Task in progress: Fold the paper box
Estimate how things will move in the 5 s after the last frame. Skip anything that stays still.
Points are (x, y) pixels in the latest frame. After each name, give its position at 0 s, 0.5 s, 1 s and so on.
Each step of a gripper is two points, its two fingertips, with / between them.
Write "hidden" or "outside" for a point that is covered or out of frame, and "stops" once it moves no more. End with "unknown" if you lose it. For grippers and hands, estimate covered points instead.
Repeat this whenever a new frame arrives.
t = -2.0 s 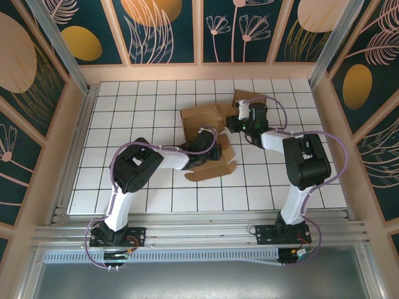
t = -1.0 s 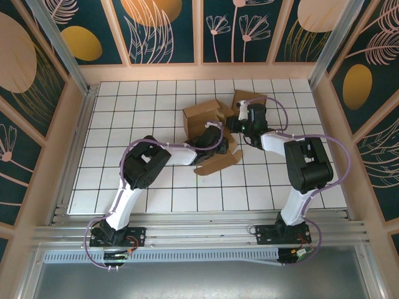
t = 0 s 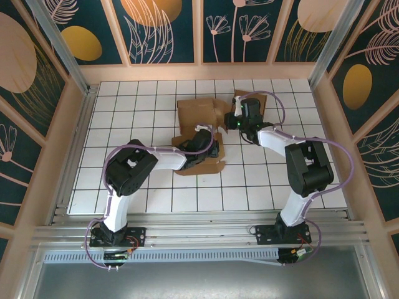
robot's left gripper: (216, 145)/(216, 145) (221, 146)/(221, 146) (218, 145)/(219, 145) (208, 140)/(212, 140) (168, 109)/(178, 104) (171, 113)/(179, 109) (175, 111)/(180, 108) stops
robot's right gripper: (226, 117)/(228, 117) (226, 118)/(228, 118) (217, 122)/(218, 122) (219, 127)/(220, 127) (215, 130)/(217, 130) (215, 131)/(217, 130) (201, 127)/(204, 127) (197, 136)/(212, 130) (224, 130)/(237, 119) (212, 119)/(221, 111) (206, 118)/(214, 113)

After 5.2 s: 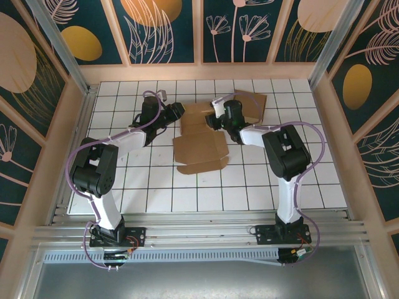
brown cardboard box with flaps: (200, 140) (203, 139) (204, 140) (210, 144) (226, 134) (218, 134) (209, 138) (209, 137) (206, 137) (203, 132) (206, 126)
robot's left gripper: (178, 110)/(183, 108) (180, 111)/(185, 109) (180, 113)/(185, 110) (168, 113)/(180, 106) (139, 109)/(158, 106) (129, 127)/(149, 124) (152, 125)/(171, 130) (168, 127)/(183, 131) (174, 118)/(187, 126) (180, 122)/(182, 123) (187, 114)/(187, 114)
robot's right gripper: (207, 116)/(213, 113) (208, 116)/(216, 114) (210, 115)/(217, 114) (212, 118)/(213, 117) (219, 100)/(219, 100) (197, 148)/(192, 141) (203, 134)/(213, 115) (232, 132)/(242, 129) (229, 130)/(233, 128) (224, 127)/(224, 127) (225, 117)/(225, 116)

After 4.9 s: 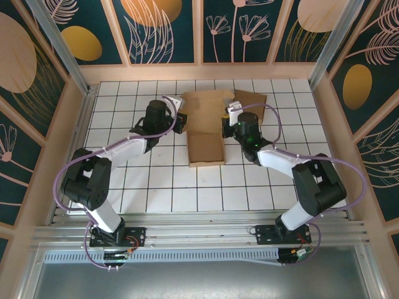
brown cardboard box with flaps: (206, 126) (206, 128) (207, 130) (208, 133) (208, 136) (210, 138) (212, 140) (212, 140) (210, 139) stops
robot's left gripper: (186, 115)/(186, 115) (187, 117)/(187, 117) (188, 119)/(189, 119) (188, 127)/(189, 127) (191, 123)/(192, 123) (195, 121)/(196, 122) (197, 122)/(199, 123) (187, 123)/(197, 130) (159, 108)/(162, 107) (183, 116)/(183, 116) (192, 122)/(192, 122)
robot's right gripper: (224, 117)/(224, 117) (223, 122)/(223, 122) (223, 122)/(223, 122) (217, 129)/(224, 128) (236, 126)/(257, 123) (223, 116)/(237, 97) (220, 120)/(225, 108) (222, 115)/(222, 114) (222, 116)/(223, 116) (220, 117)/(220, 116) (218, 116)/(218, 115)

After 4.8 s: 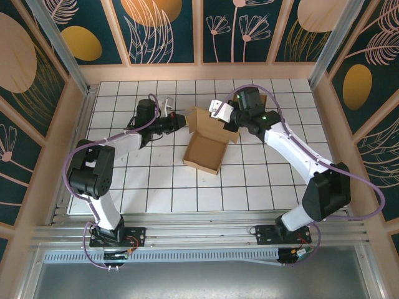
brown cardboard box with flaps: (209, 140) (207, 143) (206, 147) (207, 148) (207, 149) (206, 149) (207, 149) (207, 149) (208, 149) (210, 149) (215, 150)
robot's left gripper: (189, 121)/(189, 121) (192, 128)/(192, 128) (187, 139)/(188, 138) (180, 143)/(188, 150) (184, 125)/(192, 132) (190, 132)/(193, 134) (191, 129)/(192, 130) (192, 129)/(193, 130) (193, 129)/(194, 130) (194, 130)/(195, 130) (199, 131)/(200, 131)
robot's right gripper: (219, 116)/(219, 115) (216, 121)/(216, 120) (215, 129)/(215, 128) (215, 128)/(215, 128) (213, 130)/(214, 129) (212, 133)/(213, 127) (212, 135)/(228, 114) (219, 149)/(236, 139) (227, 149)/(237, 145) (229, 146)/(236, 144) (236, 145)/(239, 145)

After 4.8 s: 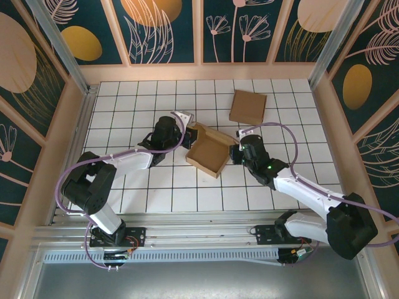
brown cardboard box with flaps: (211, 149) (219, 150) (221, 148) (221, 150) (221, 150) (222, 150) (222, 149) (222, 149) stops
robot's left gripper: (197, 130)/(197, 131) (204, 133)/(204, 133) (204, 134)/(204, 134) (204, 137)/(204, 137) (202, 151)/(204, 151) (200, 156)/(207, 156) (193, 158)/(200, 159) (180, 128)/(188, 125) (200, 139)/(204, 136) (202, 146)/(206, 144) (192, 144)/(201, 140)
robot's right gripper: (232, 147)/(237, 146) (240, 141)/(241, 141) (240, 136)/(240, 136) (240, 140)/(240, 140) (236, 157)/(242, 158) (227, 156)/(245, 157) (232, 150)/(250, 151) (247, 127)/(260, 136) (240, 140)/(247, 147) (234, 146)/(239, 150) (235, 147)/(240, 151)

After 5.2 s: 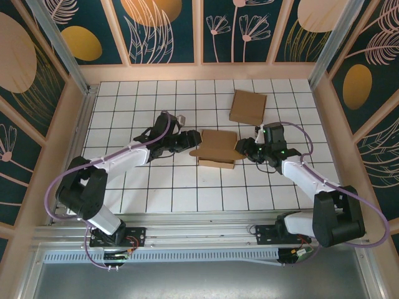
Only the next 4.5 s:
robot's left gripper: (191, 143)/(201, 139) (198, 148)/(204, 145) (202, 149)/(206, 146) (200, 154)/(205, 152) (194, 149)/(203, 147) (196, 156)/(202, 154) (191, 143)/(201, 141) (193, 147)/(202, 143) (200, 146)/(207, 141) (196, 150)/(204, 144)
robot's right gripper: (235, 147)/(240, 150) (236, 148)/(240, 151) (236, 148)/(240, 151) (237, 154)/(240, 156) (237, 156)/(241, 158) (234, 156)/(242, 159) (234, 141)/(243, 145) (233, 145)/(235, 147) (236, 146)/(237, 147) (238, 145)/(239, 145)

